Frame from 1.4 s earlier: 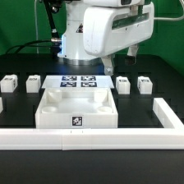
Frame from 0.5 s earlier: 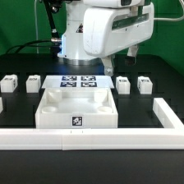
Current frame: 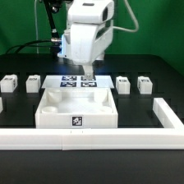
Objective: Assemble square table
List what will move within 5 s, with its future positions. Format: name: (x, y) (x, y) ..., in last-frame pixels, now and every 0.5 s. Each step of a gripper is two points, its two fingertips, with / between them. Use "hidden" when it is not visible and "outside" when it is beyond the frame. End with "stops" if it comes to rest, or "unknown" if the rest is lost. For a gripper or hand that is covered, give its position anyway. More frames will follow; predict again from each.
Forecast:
white square tabletop: (77, 107) (78, 107) (79, 108) (80, 108) (98, 111) (116, 113) (124, 115) stops
gripper: (91, 77)/(98, 68) (76, 100)/(75, 90) (75, 99)/(75, 94) (74, 97)/(74, 96) (75, 97)/(75, 96) (103, 102)/(103, 101) (119, 105)/(119, 104) (119, 107)/(118, 103) (119, 111)/(117, 100) (119, 110)/(117, 99) (127, 82)/(137, 75)

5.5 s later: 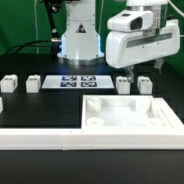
white table leg: (145, 85) (145, 85) (145, 85) (145, 85) (146, 85) (147, 85) (151, 83) (148, 74) (145, 65) (144, 53) (145, 58)
gripper: (135, 81)/(154, 75) (137, 79)/(162, 76) (136, 78)/(161, 76) (141, 78)/(166, 77) (140, 79)/(164, 78) (142, 82)/(165, 82) (148, 82)/(159, 82) (148, 82)/(159, 82) (136, 55)/(148, 55) (138, 50)/(150, 49) (137, 45)/(150, 43)

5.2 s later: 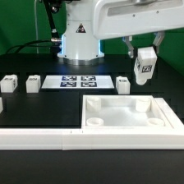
white table leg: (145, 65) (140, 67) (151, 79) (154, 96) (158, 100) (159, 102) stops
gripper: (136, 55)/(150, 53) (129, 55)/(145, 53) (139, 66)/(155, 64) (144, 83)/(159, 80) (148, 88)/(163, 86) (149, 92)/(163, 90) (149, 92)/(164, 90) (140, 93)/(172, 89) (140, 93)/(173, 89) (142, 88)/(177, 82) (141, 90)/(177, 82)

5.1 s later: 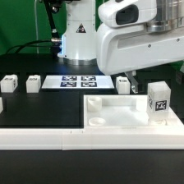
gripper: (141, 91)/(177, 83) (139, 99)/(172, 92) (147, 97)/(164, 95) (150, 94)/(167, 97) (149, 93)/(161, 99) (155, 91)/(161, 98) (146, 88)/(173, 99) (140, 92)/(177, 97) (139, 99)/(176, 100) (150, 99)/(166, 101) (150, 98)/(162, 103)

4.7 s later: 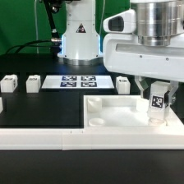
gripper: (150, 99)/(165, 102) (150, 99)/(156, 105) (150, 97)/(154, 106) (147, 96)/(172, 105) (144, 100)/(181, 101) (152, 100)/(167, 102) (154, 100)/(164, 104) (158, 100)/(161, 106) (151, 98)/(176, 105) (141, 101)/(178, 100) (148, 101)/(170, 102)

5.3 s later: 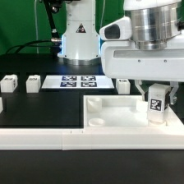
gripper: (152, 101)/(167, 102) (156, 100)/(164, 105) (157, 100)/(162, 107) (143, 101)/(173, 106) (140, 103)/(171, 103) (148, 102)/(164, 104) (157, 101)/(163, 107) (157, 100)/(163, 110) (145, 102)/(172, 109) (146, 101)/(182, 102) (152, 102)/(169, 104)

